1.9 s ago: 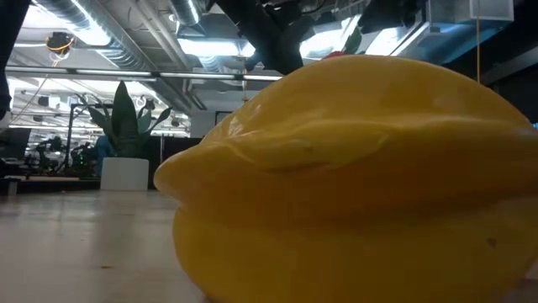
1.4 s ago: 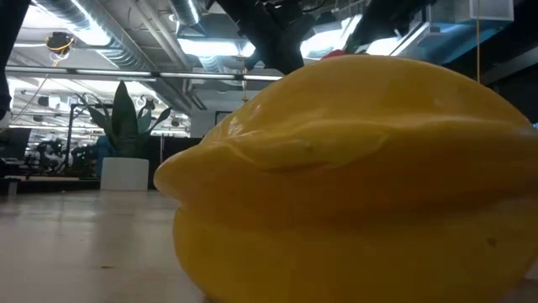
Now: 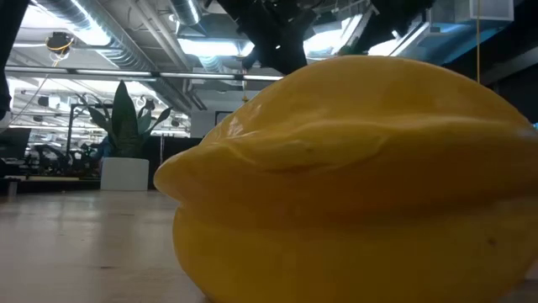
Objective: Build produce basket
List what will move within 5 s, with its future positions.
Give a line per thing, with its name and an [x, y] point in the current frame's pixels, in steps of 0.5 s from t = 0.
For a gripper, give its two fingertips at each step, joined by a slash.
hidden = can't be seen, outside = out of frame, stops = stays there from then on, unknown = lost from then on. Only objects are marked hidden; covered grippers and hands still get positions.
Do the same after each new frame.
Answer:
robot's left gripper: [303, 79]/[310, 76] [301, 75]/[308, 72] [297, 65]/[303, 62] [293, 65]/[299, 61] [293, 65]/[299, 61] [293, 65]/[299, 62] [290, 68]/[296, 65] [277, 80]/[284, 77] [220, 103]/[230, 100] [85, 61]/[94, 56] outside
robot's right gripper: [359, 50]/[359, 50] [383, 70]/[383, 70] [401, 103]/[401, 103] [411, 130]/[411, 130] [416, 131]/[416, 131] [420, 132]/[420, 132] [414, 131]/[419, 129] [414, 93]/[419, 93] [423, 48]/[422, 56] [422, 30]/[418, 41] [415, 25]/[412, 35]

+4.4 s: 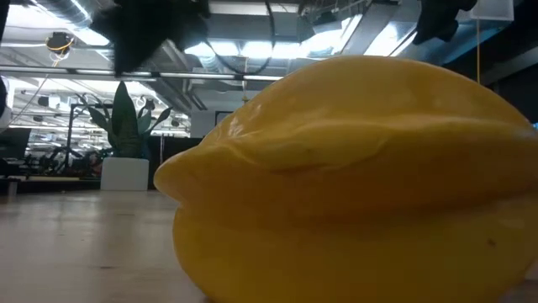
robot's left gripper: [121, 79]/[131, 75] outside outside outside outside outside outside outside outside outside outside
robot's right gripper: [422, 32]/[419, 43] [415, 25]/[412, 35] stops

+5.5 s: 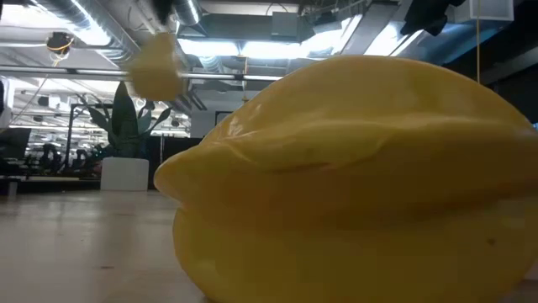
robot's left gripper: [170, 25]/[170, 25] [281, 19]/[281, 19] [300, 22]/[300, 22] [289, 35]/[289, 35] [265, 56]/[267, 55] [253, 84]/[256, 82] [249, 89]/[252, 87] [248, 89]/[251, 88] [245, 90]/[248, 89] [248, 99]/[251, 96] [243, 135]/[237, 137]
robot's right gripper: [410, 22]/[406, 32] [401, 35]/[400, 41] [400, 38]/[400, 43] [400, 38]/[400, 43] [400, 38]/[399, 43] [369, 67]/[372, 70] [359, 84]/[362, 85] stops

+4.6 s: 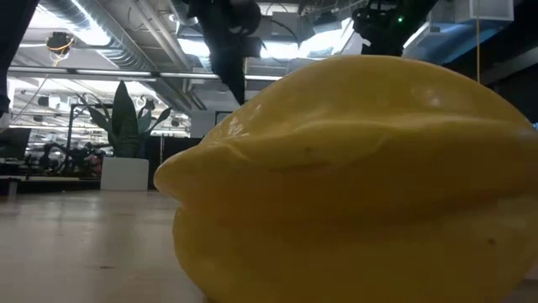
robot's left gripper: [246, 104]/[244, 103] [241, 144]/[235, 145] [243, 144]/[243, 144] [251, 148]/[239, 153] [250, 167]/[239, 174] [246, 172]/[238, 179] [244, 175]/[237, 182] [250, 177]/[241, 183] [252, 178]/[243, 182] [247, 178]/[245, 181] [249, 178]/[248, 182]

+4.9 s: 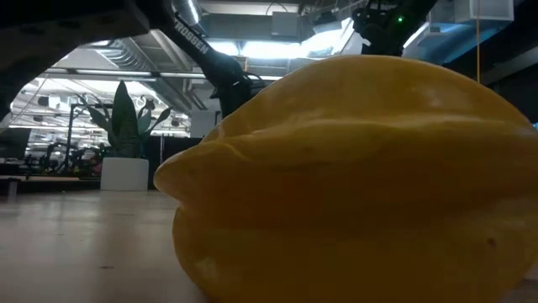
yellow pear: hidden hidden hidden hidden [276, 101] [290, 89] [300, 81] stops
robot's left gripper: [248, 178]/[247, 182] [244, 172]/[245, 178] [245, 146]/[249, 148] [256, 113]/[263, 106] [269, 107]/[274, 98] [286, 96]/[292, 86] [297, 83]/[304, 73] stops
robot's right gripper: [359, 85]/[361, 86] [359, 85]/[361, 86] [359, 85]/[361, 86] [355, 82]/[359, 83] [349, 75]/[351, 78] [350, 59]/[348, 63] [340, 61]/[339, 63] [337, 77]/[336, 80] [334, 82]/[334, 82] stops

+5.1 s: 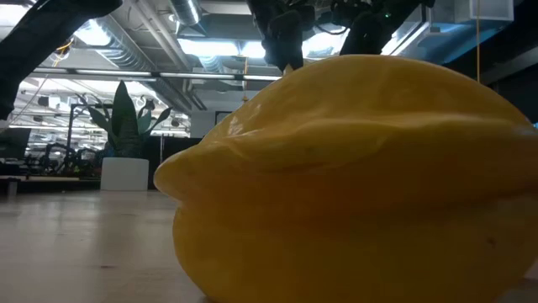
robot's left gripper: [298, 82]/[303, 76] [301, 80]/[307, 74] [302, 80]/[307, 74] [303, 79]/[309, 73] [305, 78]/[311, 73] [303, 79]/[307, 76] [303, 78]/[306, 77] [303, 78]/[306, 77] [303, 78]/[306, 77] [308, 75]/[312, 73] [310, 73]/[314, 71]

